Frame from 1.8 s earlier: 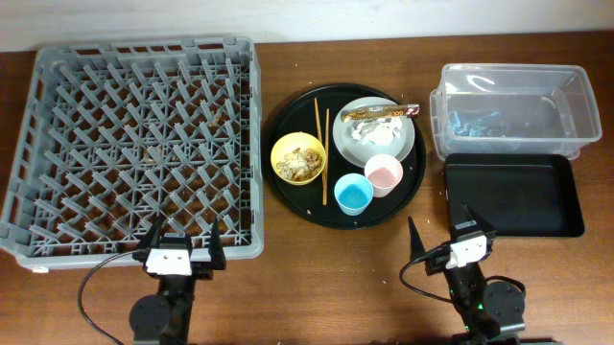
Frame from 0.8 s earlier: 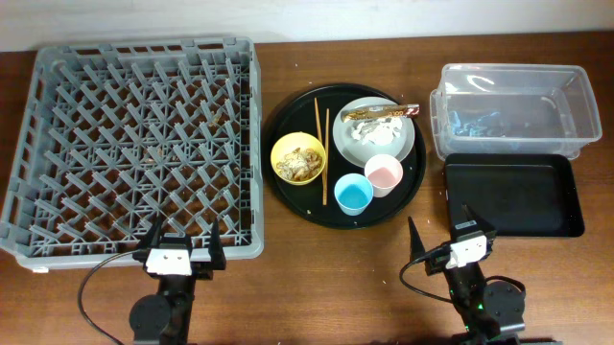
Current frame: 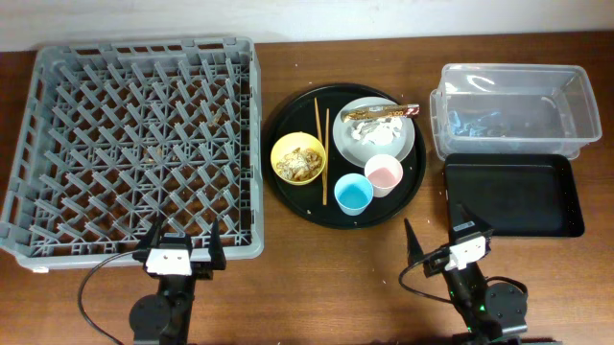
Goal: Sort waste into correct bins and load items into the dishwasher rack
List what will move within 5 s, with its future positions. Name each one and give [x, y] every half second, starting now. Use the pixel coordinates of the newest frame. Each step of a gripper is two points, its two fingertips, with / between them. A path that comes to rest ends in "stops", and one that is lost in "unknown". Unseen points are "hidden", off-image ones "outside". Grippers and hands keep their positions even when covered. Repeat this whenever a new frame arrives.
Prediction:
gold snack wrapper: [380, 112] [380, 112] [380, 112] [374, 120] [369, 128] [420, 121] [502, 100] stops
crumpled white napkin: [377, 130] [377, 130] [377, 130] [377, 133] [378, 135] [431, 128] [510, 120] [509, 128] hidden hidden hidden
robot's left gripper: [161, 219]/[213, 220] [160, 219]/[213, 220] [160, 219]/[213, 220] [160, 219]/[213, 220] [160, 219]/[213, 220] [160, 219]/[213, 220] [160, 219]/[213, 220] [160, 219]/[213, 220] [162, 218]/[214, 219] [195, 128]/[248, 139] [266, 116]/[308, 131]
robot's right gripper: [407, 219]/[455, 202] [416, 180]/[469, 156] [373, 96]/[415, 97] [359, 100]/[396, 119] [374, 121]/[380, 124] [427, 77]/[427, 77] [509, 90]/[538, 119] [487, 107]/[539, 132] [448, 135]/[502, 150] stops

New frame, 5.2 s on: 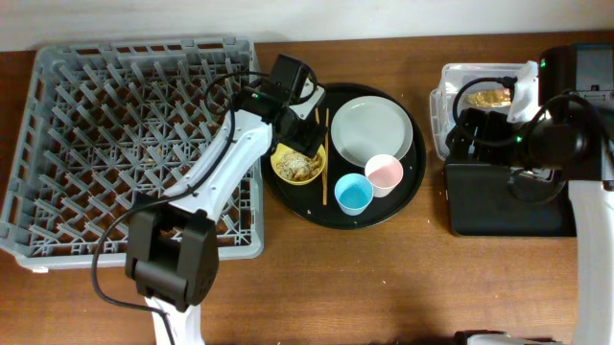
yellow bowl: [298, 158] [298, 158] [298, 158] [298, 158] [300, 151] [336, 133] [394, 140] [450, 189] [481, 200] [501, 180] [517, 171]
food scraps: [298, 164] [298, 164] [298, 164] hidden hidden [339, 138] [396, 147] [454, 195] [487, 208] [507, 198] [516, 201]
robot's left gripper: [280, 123]/[316, 141] [227, 95]/[270, 98] [121, 111]/[169, 92] stops
robot's right gripper: [447, 140]/[502, 154] [406, 113]/[453, 121] [285, 160]/[302, 146] [285, 189]/[296, 174] [290, 177]/[291, 177] [314, 132]/[314, 132] [365, 134]/[365, 134] [422, 178]/[423, 178] [466, 187]/[466, 187] [500, 166]/[500, 166] [541, 161]/[541, 161]

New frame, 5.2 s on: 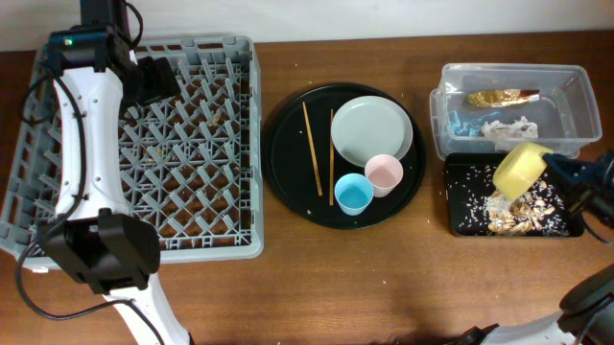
yellow bowl: [522, 171] [526, 164] [520, 180] hidden hidden [303, 154] stops
robot's left gripper: [122, 112]/[170, 92] [122, 112]/[170, 92] [122, 112]/[170, 92] [122, 112]/[170, 92] [122, 111]/[170, 92] [122, 112]/[170, 92] [133, 108]/[178, 88] [279, 137]/[311, 138] [309, 173]/[333, 174] [247, 141]/[271, 134] [245, 140]/[269, 134]
robot's right gripper: [545, 156]/[545, 156] [551, 151]/[551, 151] [542, 166]/[542, 166] [454, 127]/[455, 127] [289, 149]/[289, 149] [280, 171]/[292, 162] [416, 93]/[472, 97] [423, 153]/[471, 162] [413, 152]/[461, 159] [368, 177]/[381, 179] [367, 198]/[378, 201]

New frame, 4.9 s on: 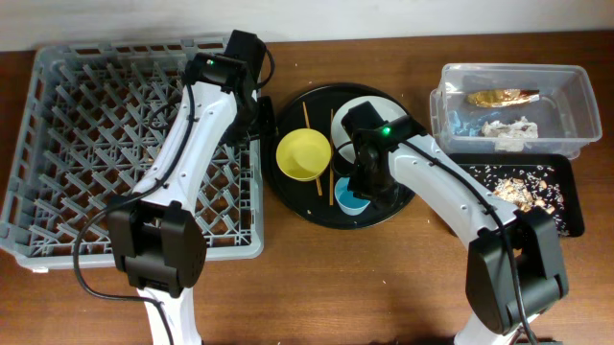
blue cup: [353, 194] [345, 172] [326, 129] [316, 109] [315, 111] [287, 115] [206, 124] [224, 180] stops
robot's left gripper: [245, 140]/[269, 134] [246, 142]/[272, 136] [294, 114]/[298, 93] [319, 118]/[319, 102] [317, 122]/[318, 105] [301, 114]/[302, 99] [186, 126]/[214, 116] [205, 183]/[236, 180] [198, 186]/[246, 180] [267, 132]/[316, 133] [262, 128]/[311, 129]
robot's right gripper: [366, 196]/[379, 199] [364, 204]/[365, 204] [347, 126]/[347, 126] [333, 106]/[333, 106] [326, 115]/[326, 115] [324, 117]/[331, 113] [375, 144]/[398, 151] [408, 163]/[450, 163] [408, 167]/[451, 168] [423, 143]/[465, 154] [393, 171]/[411, 175]

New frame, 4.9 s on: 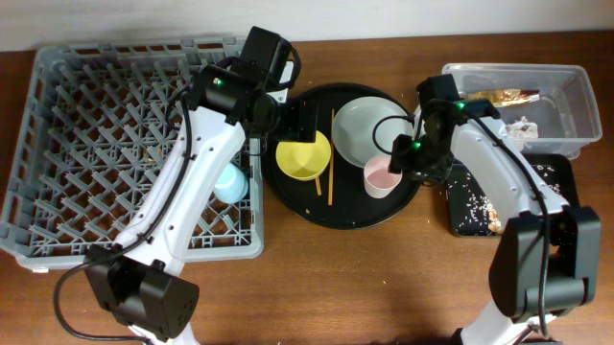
pink cup: [382, 176] [374, 175] [369, 171] [367, 163] [363, 138] [348, 116] [332, 114] [330, 121] [329, 123] [330, 121] [328, 127]
robot's left gripper: [262, 128]/[311, 129] [262, 127]/[311, 128] [271, 132]/[312, 123] [301, 137]/[323, 119] [322, 132]/[329, 111] [334, 136]/[339, 117] [335, 134]/[337, 117] [328, 131]/[329, 109] [329, 133]/[330, 111] [332, 132]/[334, 117] [328, 132]/[329, 112]
robot's right gripper: [390, 170]/[412, 175] [402, 180]/[402, 180] [381, 171]/[381, 171] [388, 172]/[388, 172] [382, 134]/[382, 134] [345, 118]/[345, 118] [345, 120]/[345, 120] [342, 127]/[342, 127] [343, 123]/[343, 123] [343, 123]/[343, 123] [341, 130]/[341, 130]

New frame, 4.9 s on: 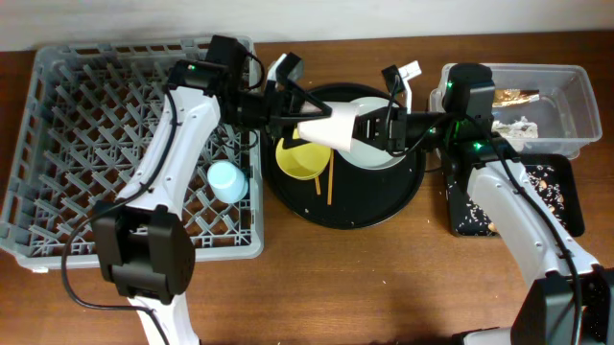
pink cup: [328, 126] [328, 132] [326, 125] [331, 127] [277, 116] [223, 104] [217, 112] [223, 124] [228, 137] stops
robot's left gripper: [329, 132]/[330, 112] [329, 131]/[330, 113] [329, 132]/[330, 113] [331, 132]/[333, 116] [251, 108]/[262, 94] [191, 101]/[222, 97] [205, 124]/[234, 123] [204, 137]/[249, 136] [201, 84]/[252, 81] [196, 126]/[252, 124] [270, 139]/[315, 144]
robot's right gripper: [341, 128]/[341, 128] [341, 133]/[341, 133] [340, 126]/[340, 126] [339, 126]/[342, 125] [395, 109]/[393, 111] [395, 145]/[418, 165] [427, 167]/[467, 185] [428, 172]/[469, 190] [429, 148]/[471, 163] [410, 151]/[455, 161] [411, 154]/[453, 164]

